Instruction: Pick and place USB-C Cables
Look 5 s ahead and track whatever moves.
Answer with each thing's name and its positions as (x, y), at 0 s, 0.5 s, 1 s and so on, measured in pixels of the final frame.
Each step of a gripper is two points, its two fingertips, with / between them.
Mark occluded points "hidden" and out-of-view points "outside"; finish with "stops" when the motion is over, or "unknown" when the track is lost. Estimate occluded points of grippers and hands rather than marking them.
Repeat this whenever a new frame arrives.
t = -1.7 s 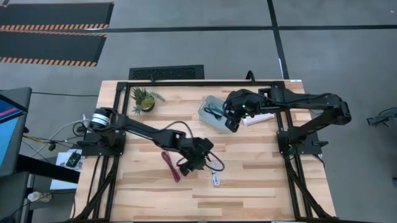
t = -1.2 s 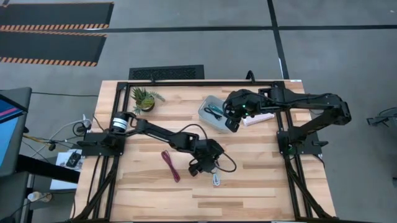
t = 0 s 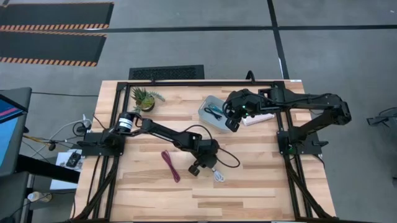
white coiled cable: (215, 172) (202, 161) (187, 146) (171, 128) (163, 116) (169, 115) (174, 113) (180, 112) (186, 111) hidden hidden
robot's left gripper: (210, 163)/(209, 164) (199, 157)/(199, 157) (188, 147)/(188, 147) (174, 124)/(174, 125) (164, 116)/(164, 116) (173, 115)/(173, 115) (178, 115)/(178, 116) (184, 118)/(184, 118) (188, 119)/(188, 119) (189, 117)/(189, 117) (191, 120)/(191, 126)
robot's right gripper: (225, 115)/(228, 109) (225, 114)/(228, 109) (224, 114)/(227, 108) (210, 114)/(213, 108) (196, 113)/(198, 108) (186, 119)/(188, 110) (183, 118)/(185, 107) (182, 118)/(183, 108) (182, 116)/(185, 107) (183, 111)/(184, 110) (193, 98)/(193, 98)

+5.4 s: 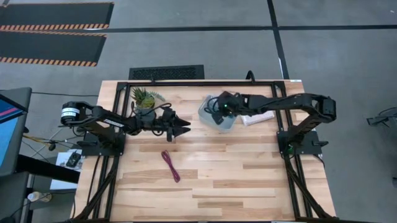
white coiled cable: hidden (218, 113) (219, 115) (219, 118) stops
robot's left gripper: (191, 124)/(191, 129) (191, 125)/(191, 129) (191, 124)/(191, 129) (191, 124)/(191, 128) (190, 125)/(191, 129) (190, 124)/(191, 128) (190, 124)/(191, 128) (190, 125)/(191, 129) (192, 122)/(191, 124) (195, 121)/(191, 124) (177, 108)/(178, 116)
robot's right gripper: (218, 109)/(218, 108) (220, 113)/(220, 113) (220, 112)/(221, 112) (222, 114)/(222, 114) (224, 117)/(224, 117) (223, 116)/(224, 115) (222, 117)/(224, 116) (219, 120)/(224, 115) (221, 108)/(227, 101) (238, 104)/(243, 96) (241, 112)/(244, 104)

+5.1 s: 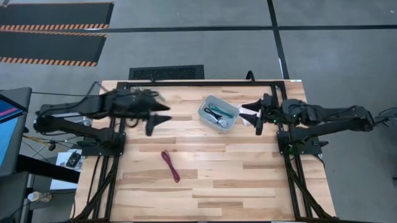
robot's left gripper: (170, 109)/(172, 117) (150, 111)/(152, 118) (154, 118)/(156, 124) (159, 118)/(160, 124) (159, 119)/(161, 125) (159, 119)/(161, 125) (160, 120)/(161, 126) (160, 120)/(161, 127) (160, 118)/(160, 125) (161, 127)/(160, 135) (161, 149)/(158, 158)
robot's right gripper: (239, 114)/(242, 106) (237, 113)/(239, 104) (236, 113)/(238, 104) (235, 113)/(237, 104) (237, 112)/(239, 103) (238, 111)/(240, 101) (239, 110)/(241, 100) (239, 109)/(240, 100) (239, 109)/(240, 100) (240, 112)/(240, 102) (233, 116)/(234, 107)

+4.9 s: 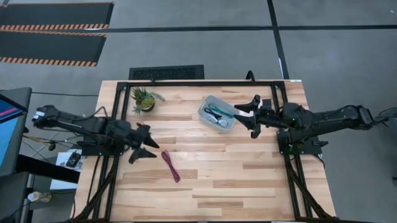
maroon coiled cable: (171, 166) (171, 166) (171, 166) (172, 165) (174, 161) (174, 144) (173, 125) (172, 120) (179, 116) (181, 114) (181, 113)
robot's left gripper: (159, 148)/(156, 156) (168, 155)/(165, 164) (170, 158)/(166, 168) (172, 163)/(169, 168) (172, 162)/(172, 162) (173, 144)/(173, 145) (174, 126)/(174, 127) (173, 120)/(173, 121) (183, 118)/(183, 118) (182, 114)/(182, 115) (183, 114)/(183, 114)
robot's right gripper: (234, 115)/(234, 106) (233, 118)/(233, 109) (233, 118)/(233, 109) (233, 118)/(233, 109) (233, 118)/(233, 109) (232, 118)/(233, 109) (227, 118)/(228, 110) (220, 114)/(223, 106) (201, 112)/(204, 103) (190, 114)/(192, 102) (186, 114)/(187, 100)

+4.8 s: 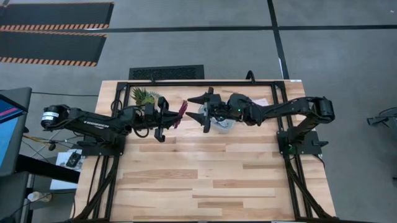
maroon coiled cable: (181, 114) (182, 112) (182, 112) (183, 111) (188, 112) (189, 112) (190, 111) (192, 105) (200, 101) (215, 108) (218, 112)
robot's left gripper: (182, 115)/(182, 115) (183, 112)/(183, 113) (183, 112)/(183, 113) (183, 111)/(183, 112) (190, 114)/(190, 114) (190, 113)/(190, 113) (191, 112)/(191, 115) (191, 111)/(193, 119) (189, 106)/(191, 114) (186, 108)/(189, 114) (185, 110)/(188, 116)
robot's right gripper: (185, 113)/(188, 100) (185, 116)/(185, 102) (185, 113)/(186, 99) (185, 112)/(186, 99) (185, 112)/(186, 100) (185, 107)/(186, 106) (187, 104)/(187, 103) (190, 99)/(190, 98) (196, 91)/(196, 91) (211, 96)/(211, 96) (215, 104)/(216, 103)

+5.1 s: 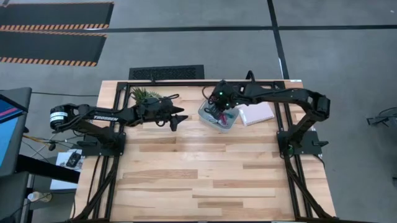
robot's left gripper: (184, 110)/(188, 116) (184, 110)/(188, 116) (184, 111)/(187, 117) (184, 111)/(187, 117) (183, 110)/(187, 116) (183, 111)/(187, 117) (180, 106)/(184, 112) (164, 97)/(165, 103) (145, 95)/(147, 101) (150, 98)/(152, 104) (152, 101)/(154, 107)
robot's right gripper: (214, 106)/(215, 105) (214, 113)/(214, 112) (216, 113)/(216, 112) (214, 113)/(215, 113) (213, 117)/(214, 115) (210, 117)/(214, 112) (209, 99)/(213, 95) (223, 93)/(225, 87) (236, 102)/(237, 96) (241, 103)/(242, 97) (247, 107)/(248, 101)

